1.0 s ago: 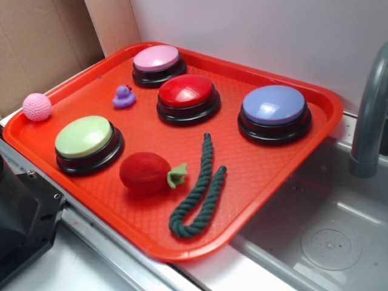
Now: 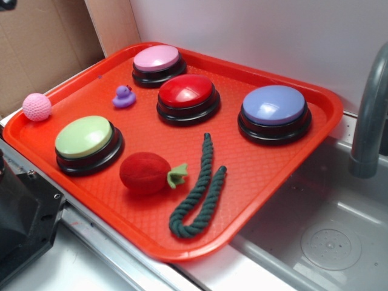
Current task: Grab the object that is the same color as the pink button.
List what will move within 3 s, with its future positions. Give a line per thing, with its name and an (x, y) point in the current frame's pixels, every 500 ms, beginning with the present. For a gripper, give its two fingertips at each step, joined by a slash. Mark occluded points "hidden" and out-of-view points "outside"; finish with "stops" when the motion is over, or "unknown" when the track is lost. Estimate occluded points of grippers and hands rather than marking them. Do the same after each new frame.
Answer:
robot's right gripper: outside/(10, 9) (4, 45)/(50, 43) (16, 71)/(59, 70) (29, 96)/(68, 96) (25, 99)/(63, 102) (24, 105)/(55, 106) (36, 102)/(50, 102)

